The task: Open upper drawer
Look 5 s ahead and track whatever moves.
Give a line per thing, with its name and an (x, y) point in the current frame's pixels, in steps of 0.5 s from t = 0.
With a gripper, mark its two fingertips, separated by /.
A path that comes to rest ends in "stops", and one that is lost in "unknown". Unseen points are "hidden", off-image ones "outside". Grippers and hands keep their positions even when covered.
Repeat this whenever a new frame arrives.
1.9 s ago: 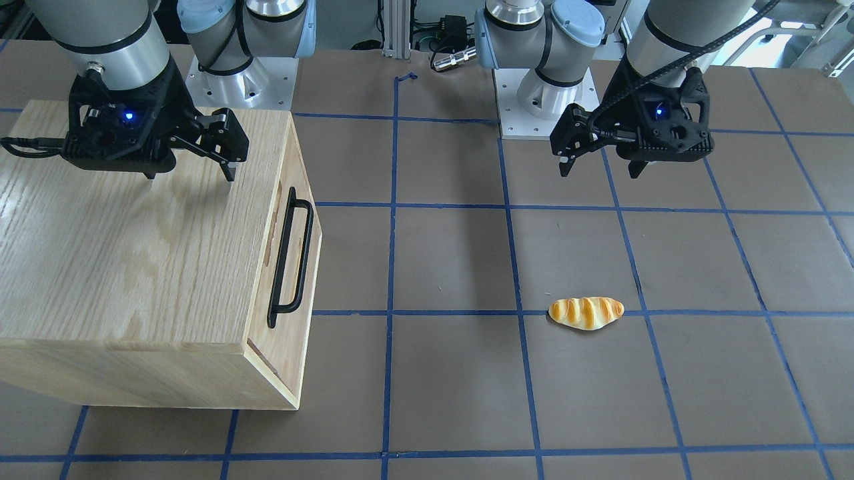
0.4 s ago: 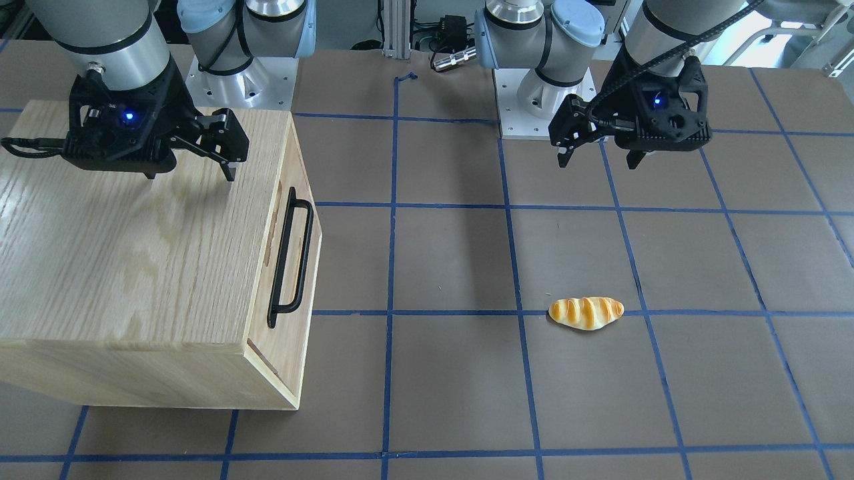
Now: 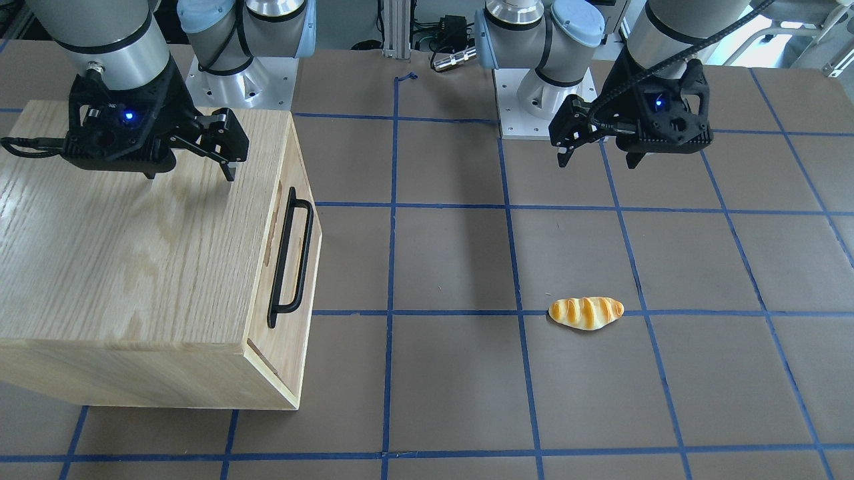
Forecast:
robot's left gripper: (626, 163)/(563, 162) (621, 177)/(558, 175) (591, 193)/(529, 188) (528, 216)/(465, 210) (452, 242)/(390, 236) (396, 243)/(333, 236) (369, 255)/(306, 244) (359, 254)/(297, 242) (357, 254)/(295, 241) (357, 258)/(296, 246) (359, 261)/(298, 250)

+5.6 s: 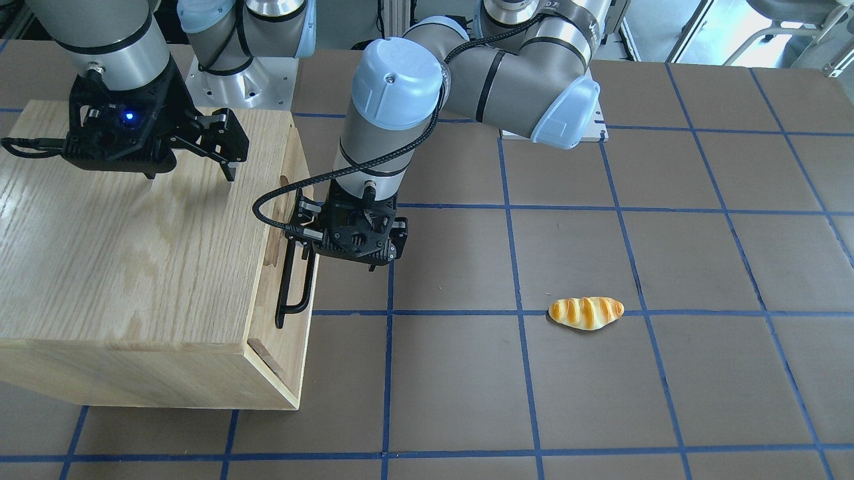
wooden upper drawer with black handle: (212, 251) (220, 251) (232, 251) (244, 252) (260, 252) (276, 253) (293, 253) (307, 254) (321, 255) (327, 255) (334, 255)
robot's left gripper: (368, 265)/(308, 255) (375, 266)/(314, 256) (383, 271)/(322, 263) (397, 273)/(337, 266) (417, 273)/(356, 268) (431, 277)/(370, 271) (450, 281)/(388, 275) (464, 282)/(403, 275) (479, 283)/(418, 276) (492, 282)/(431, 276) (497, 277)/(435, 271)

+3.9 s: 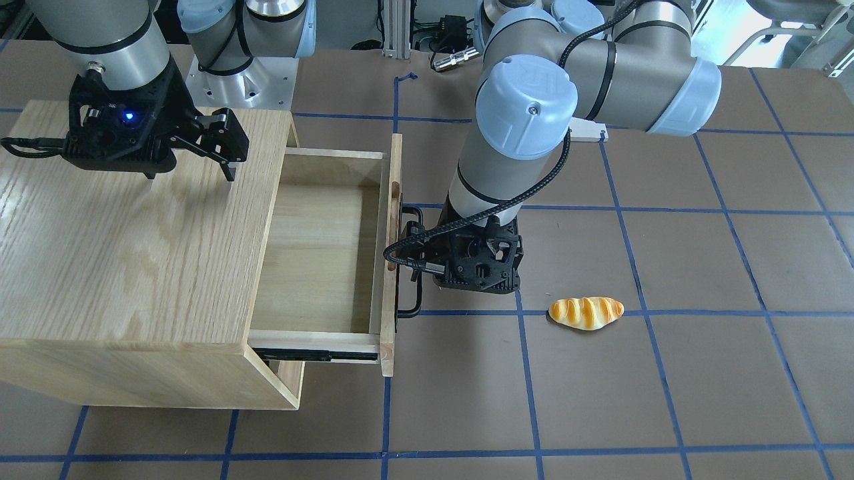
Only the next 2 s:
wooden upper drawer with black handle: (320, 255) (327, 255) (333, 255) stops
robot's left gripper: (478, 282)/(417, 276) (491, 282)/(430, 276) (497, 278)/(435, 272) (505, 249)/(442, 243) (592, 218)/(524, 217)

